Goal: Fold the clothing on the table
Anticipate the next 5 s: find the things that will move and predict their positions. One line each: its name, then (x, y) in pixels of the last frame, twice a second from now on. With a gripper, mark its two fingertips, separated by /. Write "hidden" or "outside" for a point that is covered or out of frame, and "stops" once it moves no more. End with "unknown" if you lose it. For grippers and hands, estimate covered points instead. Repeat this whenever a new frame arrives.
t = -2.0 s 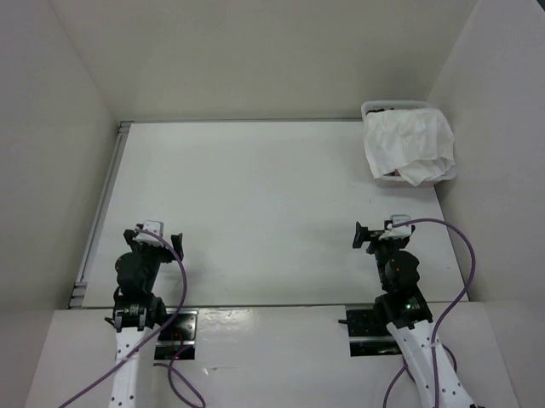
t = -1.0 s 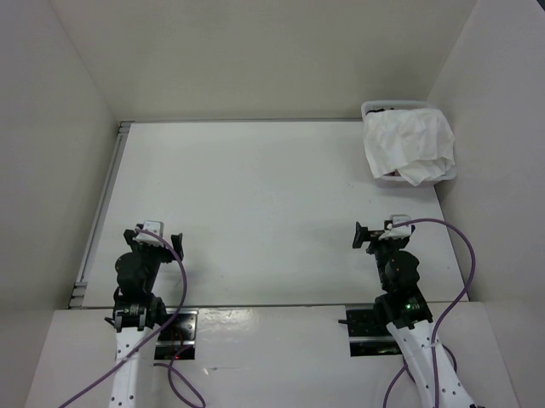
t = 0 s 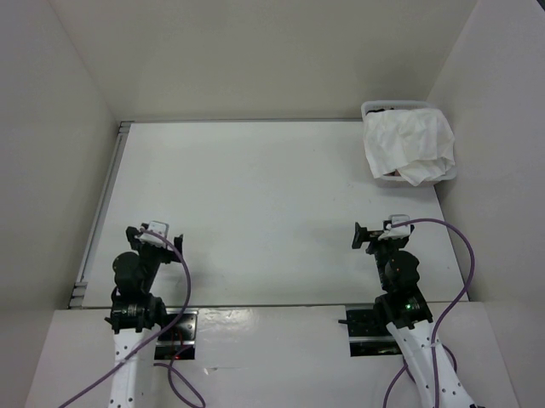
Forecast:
white pleated skirt: (409, 145) (409, 145) (409, 145) (409, 145) (409, 145) (409, 145) (409, 145) (409, 145) (408, 144) (399, 144) (340, 173)
robot's left gripper: (152, 227)/(181, 234) (112, 199)/(151, 201) (11, 156)/(70, 143) (8, 135)/(54, 113) (106, 167)/(138, 169) (138, 158)/(168, 162) (153, 133)/(183, 136) (158, 137)/(187, 140) (162, 142)/(190, 144) (146, 150)/(175, 150) (147, 167)/(176, 168)
robot's right gripper: (357, 222)/(386, 221) (369, 202)/(403, 199) (436, 144)/(483, 151) (489, 113)/(537, 137) (405, 149)/(441, 147) (396, 135)/(428, 135) (398, 127)/(430, 130) (403, 138)/(430, 142) (412, 142)/(412, 142) (389, 109)/(389, 109) (368, 74)/(368, 74)

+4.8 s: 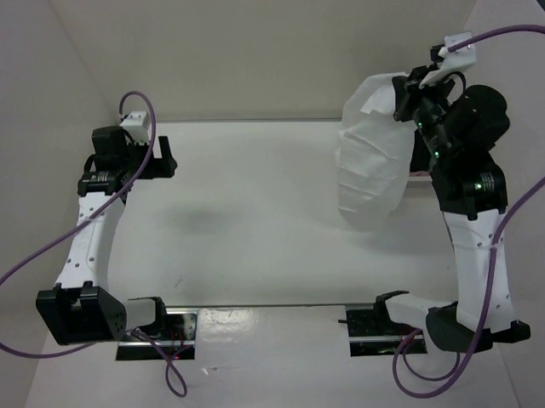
white pleated skirt: (375, 151) (295, 203) (263, 171) (262, 196) (255, 215) stops
robot's right gripper: (393, 76)/(393, 76) (297, 104)/(297, 104) (259, 104)/(259, 104) (240, 188)/(248, 175) (259, 243)/(265, 214) (278, 169)/(298, 151) (248, 133)/(268, 118) (249, 158)/(266, 145) (249, 173)/(263, 162) (250, 172)/(260, 164) (246, 170)/(249, 168)

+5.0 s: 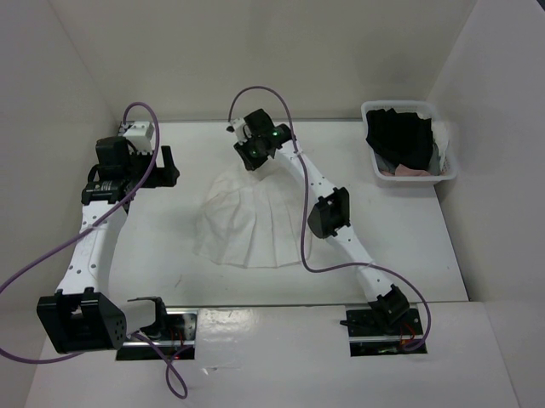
white pleated skirt: (255, 216) (255, 215) (268, 176) (259, 176) (238, 198) (231, 222) (241, 246) (244, 254) stops
robot's left gripper: (150, 172)/(178, 172) (150, 172)/(178, 172) (149, 168)/(178, 169) (147, 164)/(178, 167) (148, 161)/(179, 166) (146, 163)/(177, 168) (144, 162)/(176, 167) (141, 162)/(173, 165) (144, 165)/(175, 167) (188, 175)/(211, 177) (205, 179)/(223, 182)
robot's right gripper: (246, 170)/(249, 168) (250, 162)/(250, 162) (267, 99)/(267, 99) (248, 126)/(248, 126) (220, 144)/(220, 144) (201, 174)/(201, 174) (214, 170)/(214, 170) (221, 183)/(221, 183) (210, 173)/(224, 157) (274, 167)/(294, 154) (289, 201)/(309, 186)

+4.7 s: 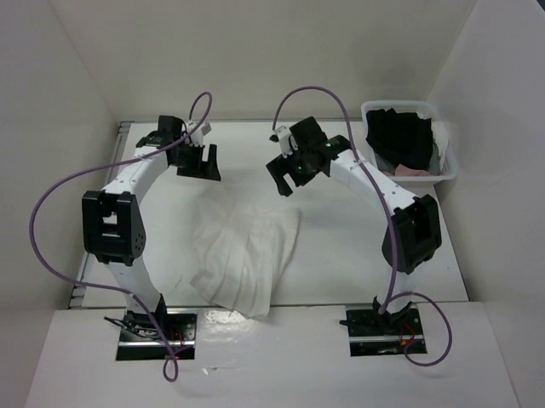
robot's left gripper: (201, 177)/(221, 179) (206, 185)/(222, 188) (211, 181)/(218, 182) (212, 186)/(218, 188) (211, 193)/(217, 195) (216, 197)/(216, 197) (216, 193)/(216, 193) stops
robot's right gripper: (281, 192)/(302, 177) (294, 205)/(315, 190) (294, 198)/(316, 183) (294, 202)/(314, 188) (293, 201)/(314, 187) (294, 203)/(315, 189) (293, 213)/(312, 201) (289, 213)/(305, 202) (291, 213)/(301, 207) (292, 214)/(300, 209) (292, 213)/(292, 213)

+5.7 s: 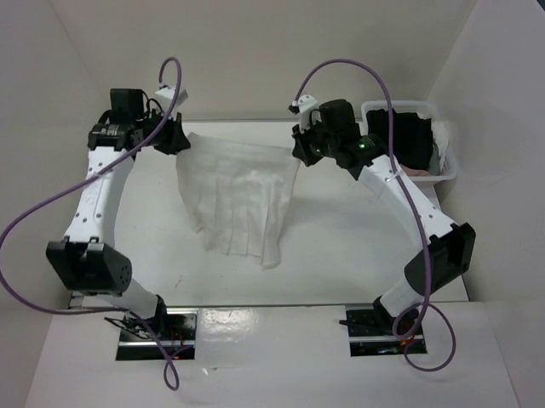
white pleated skirt: (238, 194) (230, 177) (243, 186) (248, 186) (246, 175) (251, 138) (254, 140) (257, 196) (258, 228) (254, 218) (253, 197)
robot's left gripper: (189, 144)/(189, 144) (182, 133)/(182, 133) (186, 144)/(186, 144) (186, 147)/(186, 147) (193, 134)/(193, 134) (202, 84)/(202, 84) (201, 86)/(201, 86) (191, 151)/(191, 151) (204, 198)/(204, 198) (208, 178)/(208, 178) (213, 154)/(213, 154)
robot's right gripper: (296, 153)/(296, 153) (301, 143)/(301, 143) (312, 133)/(312, 133) (319, 130)/(319, 130) (308, 127)/(308, 127) (314, 80)/(314, 80) (323, 85)/(323, 85) (328, 137)/(328, 137) (311, 184)/(311, 184) (302, 170)/(302, 170) (306, 143)/(306, 143)

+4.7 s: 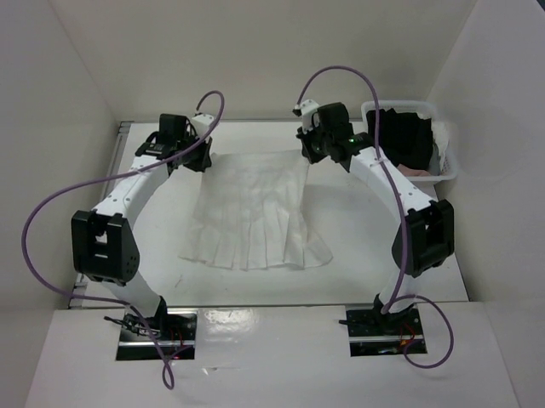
white pleated skirt: (253, 214) (254, 187) (248, 191) (243, 206) (245, 235) (246, 222) (247, 209) stops
robot's left gripper: (209, 164)/(209, 164) (211, 136)/(211, 136) (192, 96)/(192, 96) (178, 156)/(178, 156) (198, 195)/(198, 195) (208, 170)/(208, 170) (212, 164)/(212, 164) (195, 144)/(215, 149) (184, 145)/(209, 150) (186, 167)/(198, 168) (192, 167)/(195, 167)
robot's right gripper: (305, 152)/(305, 152) (307, 126)/(307, 126) (317, 88)/(317, 88) (325, 145)/(325, 145) (309, 187)/(309, 187) (302, 166)/(302, 166) (298, 151)/(299, 151) (298, 134)/(316, 124) (305, 136)/(327, 125) (301, 153)/(318, 144) (293, 153)/(306, 145)

